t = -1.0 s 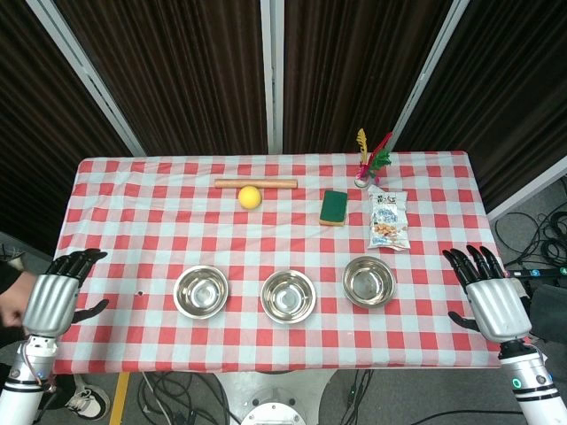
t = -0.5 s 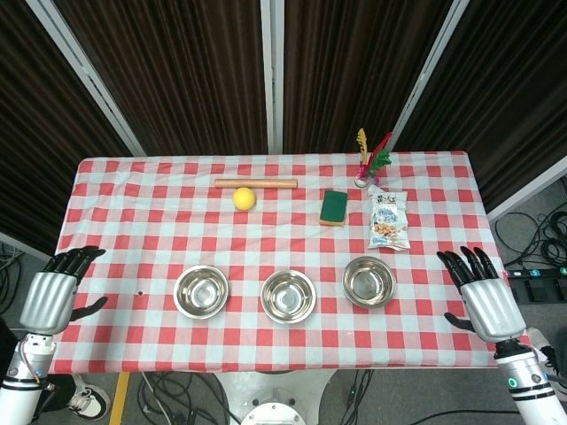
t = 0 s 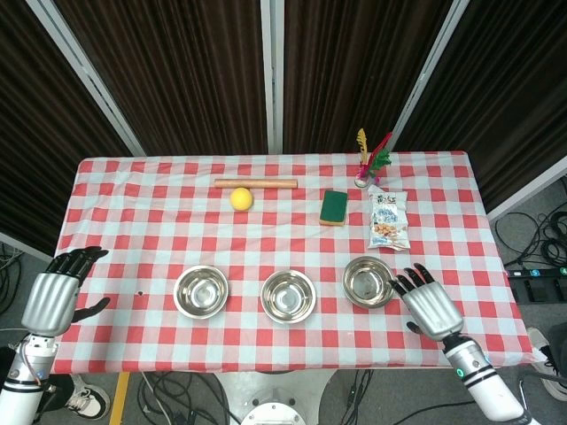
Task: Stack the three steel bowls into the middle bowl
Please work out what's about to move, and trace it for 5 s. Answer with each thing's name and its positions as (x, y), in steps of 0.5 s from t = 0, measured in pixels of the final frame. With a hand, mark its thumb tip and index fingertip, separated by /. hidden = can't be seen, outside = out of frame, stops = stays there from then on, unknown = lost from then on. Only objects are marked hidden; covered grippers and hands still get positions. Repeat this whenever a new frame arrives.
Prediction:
steel bowl: (369, 282) (369, 282) (369, 282) (369, 279) (369, 276) (365, 266) (312, 282) (287, 298) stops
left robot hand: (109, 299)/(107, 251) (102, 298)/(100, 251) (97, 298)/(96, 251) (97, 298)/(95, 251) (97, 298)/(96, 251) (97, 297)/(95, 251) (91, 295)/(87, 248) (87, 294)/(81, 246) (95, 297)/(91, 249) (132, 317)/(144, 273) (178, 332)/(204, 301)
right robot hand: (408, 324)/(390, 282) (391, 320)/(372, 284) (377, 311)/(360, 282) (374, 307)/(360, 285) (371, 303)/(360, 282) (368, 294)/(355, 274) (315, 309)/(304, 293) (303, 316)/(289, 297) (325, 298)/(300, 265) (398, 276)/(375, 216) (422, 271)/(409, 207)

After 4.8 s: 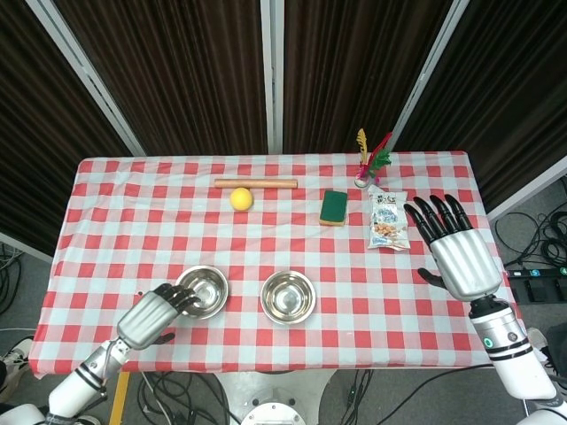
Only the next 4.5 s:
steel bowl: (200, 291) (200, 291) (200, 291) (204, 291) (218, 288) (264, 288) (288, 292) stops
left robot hand: (173, 336)/(199, 300) (187, 327)/(210, 301) (189, 319)/(205, 297) (192, 319)/(207, 293) (207, 313)/(223, 293) (254, 316)/(271, 296) (270, 315)/(293, 295) (229, 291)/(254, 264) (148, 281)/(156, 242) (94, 287)/(86, 240)
right robot hand: (419, 271)/(405, 206) (427, 272)/(415, 207) (430, 270)/(419, 205) (433, 268)/(424, 204) (435, 266)/(427, 199) (457, 247)/(471, 174) (466, 239)/(489, 164) (463, 248)/(479, 174) (453, 293)/(453, 227) (446, 332)/(433, 272)

